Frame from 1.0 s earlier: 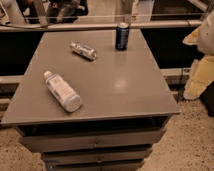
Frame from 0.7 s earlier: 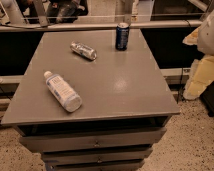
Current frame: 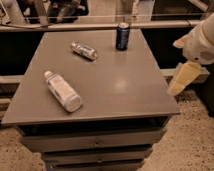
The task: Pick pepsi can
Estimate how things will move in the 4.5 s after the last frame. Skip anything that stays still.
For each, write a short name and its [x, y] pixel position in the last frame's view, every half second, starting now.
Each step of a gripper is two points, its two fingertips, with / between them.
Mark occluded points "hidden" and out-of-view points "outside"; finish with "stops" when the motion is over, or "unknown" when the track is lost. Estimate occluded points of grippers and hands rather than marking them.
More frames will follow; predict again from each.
robot gripper with yellow fingers: [171, 93]/[174, 44] [152, 76]/[164, 38] [135, 61]/[155, 31] [133, 59]/[153, 31] [122, 54]/[144, 30] [114, 49]/[135, 28] [113, 45]/[131, 27] [113, 41]/[126, 27] [115, 38]/[121, 30] [114, 37]/[120, 29]

